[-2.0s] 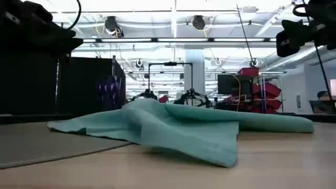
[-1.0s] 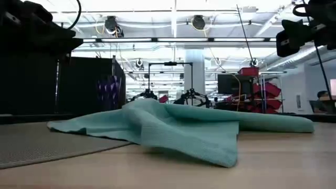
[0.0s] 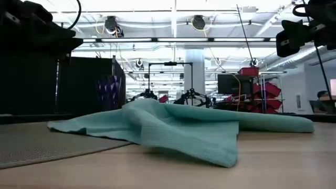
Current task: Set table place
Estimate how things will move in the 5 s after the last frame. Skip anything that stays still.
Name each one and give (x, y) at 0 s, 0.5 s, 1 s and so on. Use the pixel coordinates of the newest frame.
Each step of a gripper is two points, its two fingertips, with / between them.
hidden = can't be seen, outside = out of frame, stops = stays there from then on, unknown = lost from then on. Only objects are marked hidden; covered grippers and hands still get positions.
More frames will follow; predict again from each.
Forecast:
teal cloth napkin: (181, 128) (181, 128) (181, 128) (181, 128) (181, 128) (181, 128) (181, 128) (181, 128) (181, 128) (186, 128) (199, 128)
gray leather placemat: (39, 143) (39, 143) (39, 143) (39, 143) (39, 143) (39, 143) (39, 143) (39, 143) (39, 143) (49, 146) (72, 149)
left gripper: (83, 41)/(76, 33) (83, 35)/(75, 27) (86, 29)/(82, 19) (87, 30)/(87, 21) (87, 11)/(89, 5) (96, 29)/(98, 23) (105, 48)/(107, 41) (77, 68)/(82, 64) (39, 89)/(48, 87) (26, 114)/(32, 112) (36, 129)/(40, 128)
right gripper: (282, 22)/(301, 20) (282, 21)/(301, 20) (277, 21)/(294, 18) (257, 21)/(263, 10) (241, 21)/(240, 12) (223, 22)/(219, 15) (204, 23)/(199, 17) (199, 25)/(194, 19) (197, 27)/(193, 21) (197, 24)/(194, 15) (199, 19)/(198, 9)

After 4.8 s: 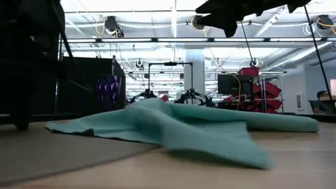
teal cloth napkin: (190, 128) (214, 127) (237, 126) (258, 125) (262, 124) (261, 125) (260, 125) (260, 125) (268, 116) (265, 100) (234, 91)
gray leather placemat: (57, 148) (94, 150) (132, 153) (164, 155) stops
left gripper: (21, 129)/(25, 128) (58, 129)/(62, 127) (94, 128)/(98, 127) (125, 128)/(130, 125) (152, 114)/(157, 110) (142, 90)/(146, 87) (135, 75)/(139, 73) (133, 72)/(137, 69) (133, 72)/(137, 69) (131, 72)/(135, 69) (125, 73)/(128, 70)
right gripper: (197, 22)/(195, 11) (202, 14)/(202, 7) (208, 7)/(209, 3) (211, 1)/(213, 0) (210, 6)/(209, 3) (234, 46)/(233, 38) (275, 78)/(284, 72) (303, 104)/(317, 103) (286, 85)/(294, 85) (250, 45)/(254, 45) (238, 44)/(241, 44)

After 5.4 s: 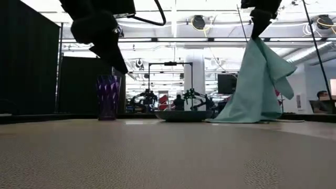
teal cloth napkin: (256, 88) (250, 94) (247, 98) stops
dark green plate: (184, 116) (184, 116) (184, 116) (184, 116) (184, 116) (184, 116) (184, 116) (185, 116) (187, 112) (176, 83) (150, 25)
left gripper: (124, 75)/(128, 72) (126, 73)/(129, 70) (128, 71)/(131, 69) (148, 70)/(154, 66) (169, 71)/(177, 67) (167, 83)/(174, 80) (155, 104)/(163, 102) (154, 113)/(161, 111) (158, 109)/(164, 107) (157, 77)/(162, 75) (138, 14)/(144, 12)
right gripper: (251, 39)/(255, 39) (241, 55)/(245, 55) (245, 64)/(249, 64) (249, 45)/(251, 43) (249, 25)/(247, 20) (250, 28)/(248, 22) (252, 30)/(250, 24) (254, 31)/(251, 25) (255, 32)/(253, 26) stops

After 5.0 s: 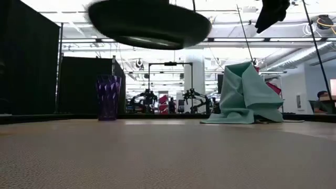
teal cloth napkin: (247, 98) (247, 98) (247, 98) (247, 98) (247, 98) (247, 98) (247, 98) (247, 98) (244, 94) (222, 71) (191, 45)
dark green plate: (150, 24) (129, 44) (147, 33) (152, 102) (155, 142) (155, 140) stops
left gripper: (138, 13)/(143, 11) (118, 18)/(125, 16) (132, 45)/(139, 42) (140, 84)/(146, 81) (147, 87)/(152, 84) (145, 41)/(151, 37) (126, 23)/(131, 19) (124, 41)/(128, 38) (128, 40)/(132, 37) (140, 22)/(144, 18) (161, 9)/(164, 1)
right gripper: (257, 33)/(255, 27) (259, 33)/(256, 27) (260, 41)/(257, 35) (261, 50)/(259, 45) (262, 56)/(260, 51) (262, 57)/(259, 51) (260, 60)/(255, 54) (265, 77)/(260, 75) (248, 78)/(246, 75) (228, 37)/(226, 35) outside

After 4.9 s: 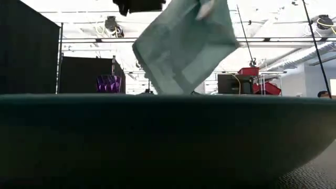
teal cloth napkin: (184, 46) (218, 42) (221, 43) (227, 36) (213, 43) (216, 41) (214, 42) (217, 41) stops
left gripper: (162, 10)/(165, 2) (160, 5)/(160, 0) (171, 19)/(175, 12) (169, 10)/(170, 4) (173, 20)/(168, 10) (173, 22)/(167, 12) (176, 23)/(170, 15) (174, 30)/(169, 20) (175, 29)/(171, 21) (177, 25)/(174, 20) (176, 19)/(175, 15)

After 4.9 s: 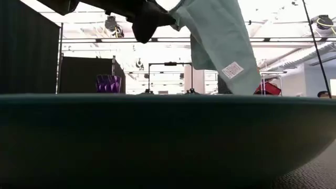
teal cloth napkin: (218, 41) (217, 39) (206, 43) (187, 52) (169, 60) (162, 61) (161, 51) (153, 51) (155, 45) (134, 60) (135, 57)
left gripper: (176, 22)/(175, 19) (176, 5)/(175, 2) outside outside outside outside outside outside outside outside outside

